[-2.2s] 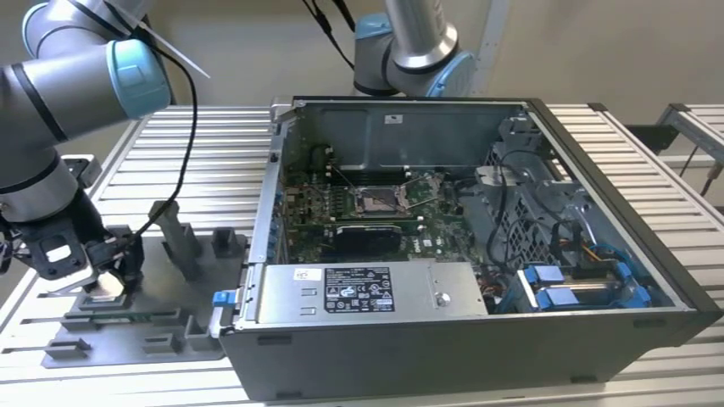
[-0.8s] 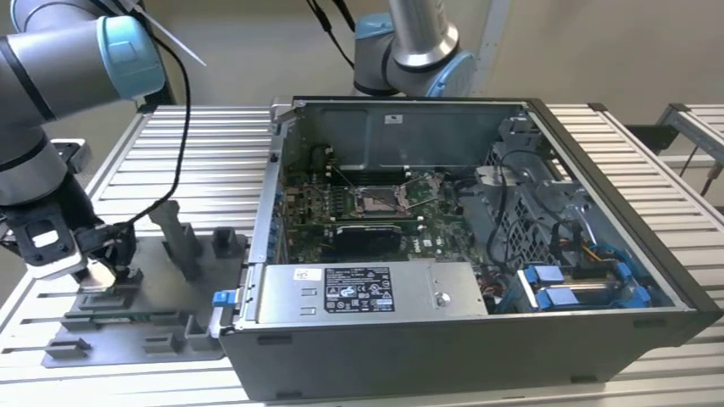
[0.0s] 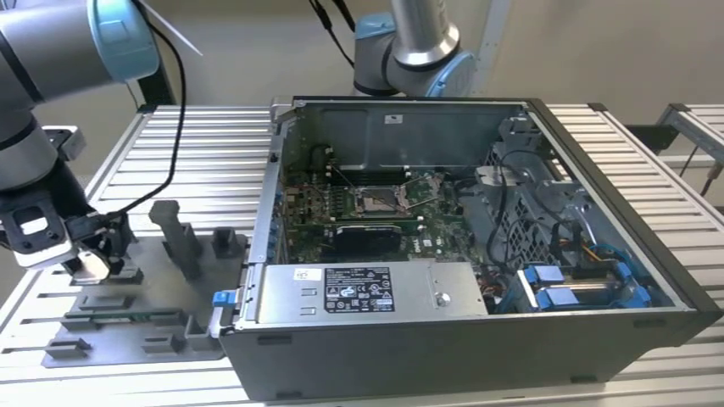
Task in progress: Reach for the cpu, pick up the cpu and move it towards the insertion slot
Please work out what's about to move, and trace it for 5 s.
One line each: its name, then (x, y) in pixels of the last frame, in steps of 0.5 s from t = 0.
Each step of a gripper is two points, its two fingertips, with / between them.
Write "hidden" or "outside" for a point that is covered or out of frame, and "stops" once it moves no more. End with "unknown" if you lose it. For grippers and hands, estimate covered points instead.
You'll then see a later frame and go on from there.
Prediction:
silver square CPU: (90, 268) (85, 263) (77, 253) (73, 248) (73, 248) (72, 248) (71, 246) (69, 243) (66, 240) (63, 237) (60, 233)
gripper: (95, 269)/(95, 269) (91, 262)/(91, 262) (83, 252)/(83, 252) (80, 248)/(80, 248) (80, 248)/(80, 248) (80, 248)/(80, 248) (79, 246)/(79, 246) (76, 243)/(76, 243) (74, 240)/(74, 240) (71, 236)/(71, 236) (69, 233)/(69, 233)

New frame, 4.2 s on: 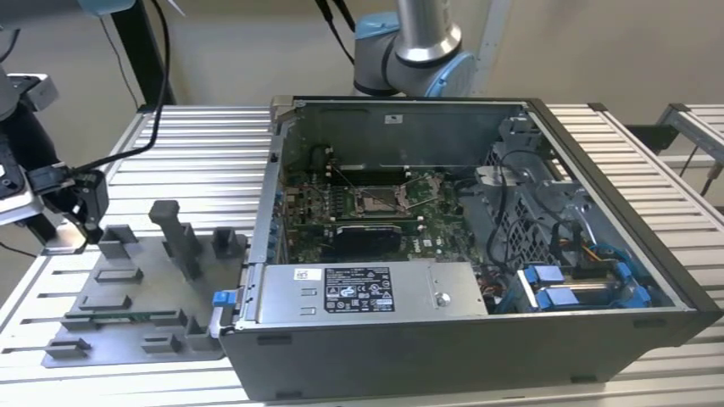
silver square CPU: (65, 239) (61, 235) (58, 232) (55, 228) (52, 225) (50, 223) (47, 219) (44, 215) (40, 210) (36, 206) (33, 202)
gripper: (73, 238)/(73, 238) (70, 235)/(70, 235) (68, 231)/(68, 231) (65, 227)/(65, 227) (63, 224)/(63, 224) (60, 221)/(60, 221) (58, 218)/(58, 218) (56, 215)/(56, 215) (52, 209)/(52, 209) (49, 205)/(49, 205) (46, 201)/(46, 201)

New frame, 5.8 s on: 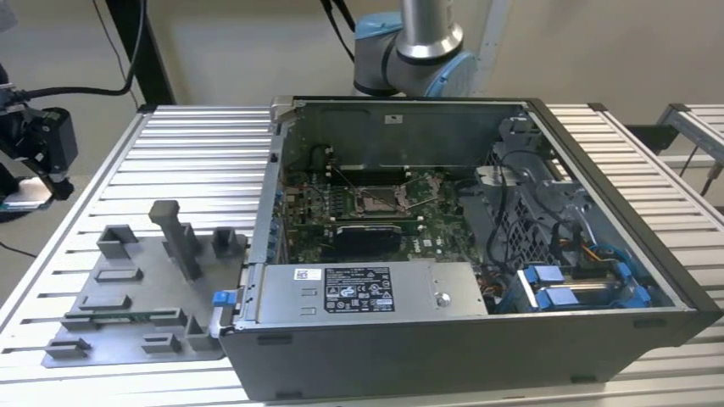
silver square CPU: (26, 196) (24, 192) (20, 188) (16, 182) (12, 176) (9, 173) (9, 173) (9, 173) (7, 170) stops
gripper: (41, 195)/(41, 195) (39, 191)/(39, 191) (35, 187)/(35, 187) (31, 181)/(31, 181) (27, 176)/(27, 176) (25, 173)/(25, 173) (25, 173)/(25, 173) (25, 173)/(25, 173) (24, 170)/(24, 170) stops

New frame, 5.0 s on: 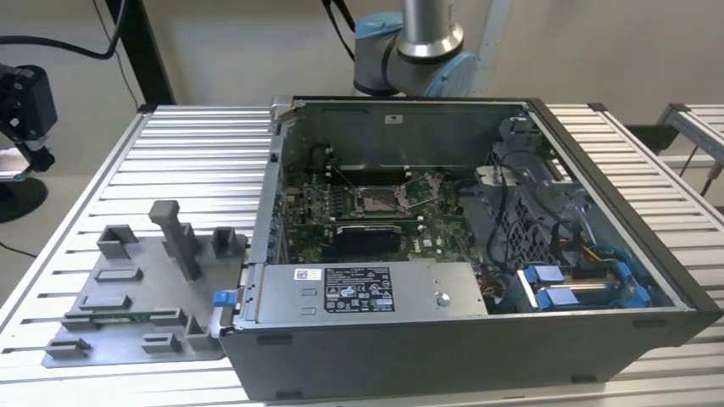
silver square CPU: (5, 165) (6, 165) (13, 165) (23, 164) (34, 164) (46, 163) (58, 163) (70, 163) (80, 162) (90, 162) (100, 162)
gripper: (20, 166)/(20, 166) (21, 166)/(21, 166) (26, 166)/(26, 166) (37, 165)/(37, 165) (48, 165)/(48, 165) (59, 165)/(59, 165) (70, 165)/(70, 165) (82, 165)/(82, 165) (92, 164)/(92, 164) (102, 164)/(102, 164) (114, 164)/(114, 164)

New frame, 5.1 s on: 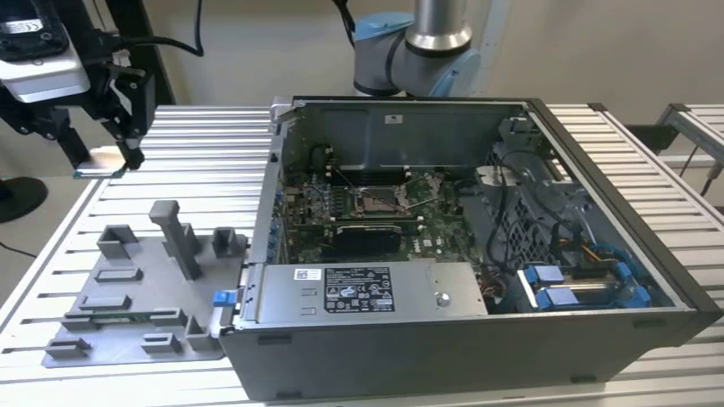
silver square CPU: (102, 162) (115, 162) (126, 162) (137, 161) (147, 161) (157, 161) (169, 159) (178, 159) (188, 159) (197, 159) (205, 159)
gripper: (116, 164)/(116, 164) (126, 164)/(126, 164) (137, 163)/(137, 163) (146, 163)/(146, 163) (158, 163)/(158, 163) (168, 163)/(168, 163) (178, 163)/(178, 163) (188, 162)/(188, 162) (198, 162)/(198, 162) (207, 162)/(207, 162) (215, 162)/(215, 162)

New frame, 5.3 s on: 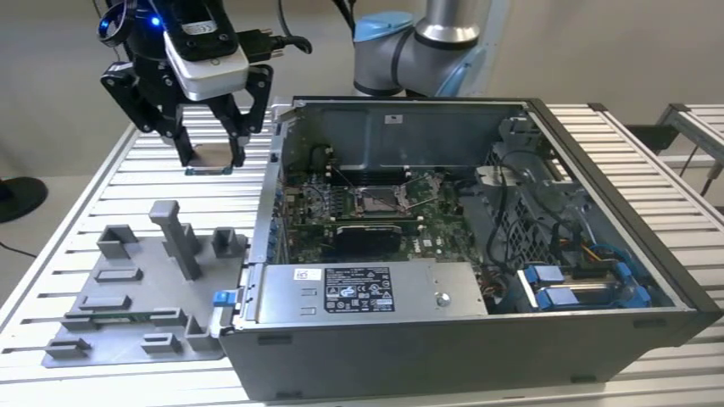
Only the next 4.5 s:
silver square CPU: (210, 159) (219, 158) (231, 158) (239, 158) (247, 158) (255, 157) (262, 157) (270, 157) (279, 157) (288, 157)
gripper: (220, 162)/(220, 162) (228, 162)/(228, 162) (237, 161)/(237, 161) (246, 161)/(246, 161) (254, 161)/(254, 161) (261, 161)/(261, 161) (269, 161)/(269, 161) (276, 160)/(276, 160) (284, 160)/(284, 160) (293, 160)/(293, 160)

